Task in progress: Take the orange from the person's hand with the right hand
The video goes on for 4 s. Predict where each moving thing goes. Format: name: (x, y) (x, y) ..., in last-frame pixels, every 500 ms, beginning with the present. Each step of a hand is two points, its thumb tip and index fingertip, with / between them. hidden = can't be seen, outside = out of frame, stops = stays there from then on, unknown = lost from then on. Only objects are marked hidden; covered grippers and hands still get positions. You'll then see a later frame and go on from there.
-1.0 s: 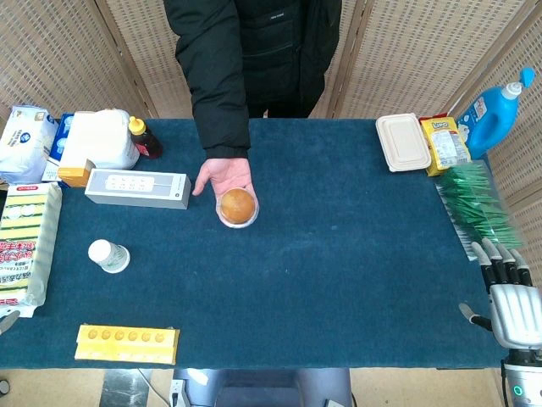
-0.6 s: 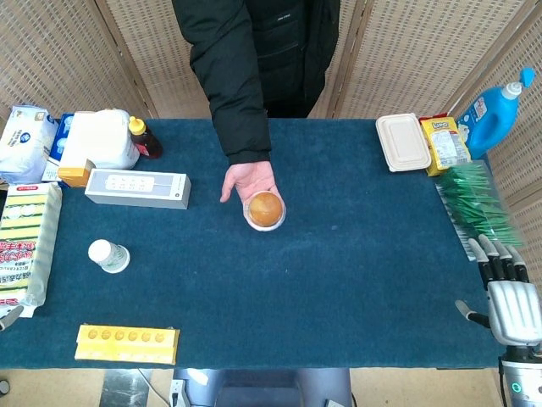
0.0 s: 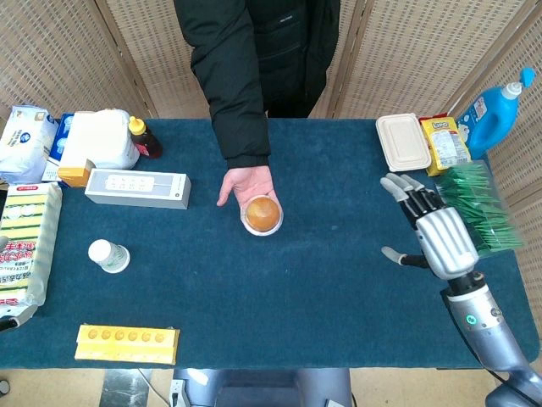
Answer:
orange round item in clear cup: (262, 215) (260, 215) (263, 215) (265, 215) (269, 213) (295, 221) (318, 242) (308, 249) (308, 244)
right robot hand: (384, 249)/(382, 181) (326, 240)/(306, 176) (288, 237)/(262, 180) (273, 235)/(252, 189) (275, 230)/(261, 192) (301, 238)/(288, 199) (325, 259)/(312, 220) (315, 263)/(300, 227) (316, 258)/(298, 222)
left robot hand: (35, 307)/(7, 240) (36, 304)/(8, 237) (36, 302)/(9, 235) (36, 301)/(8, 233) (36, 301)/(8, 233) (37, 302)/(10, 234) (39, 304)/(13, 236) (40, 305)/(16, 236) (42, 305)/(19, 236)
human hand: (219, 204)/(253, 231) (218, 205)/(253, 231) (220, 206)/(256, 231) (220, 205)/(257, 230) (221, 205)/(258, 229) (219, 204)/(258, 227) (211, 199)/(252, 224) (204, 194)/(244, 220) (201, 191)/(241, 218)

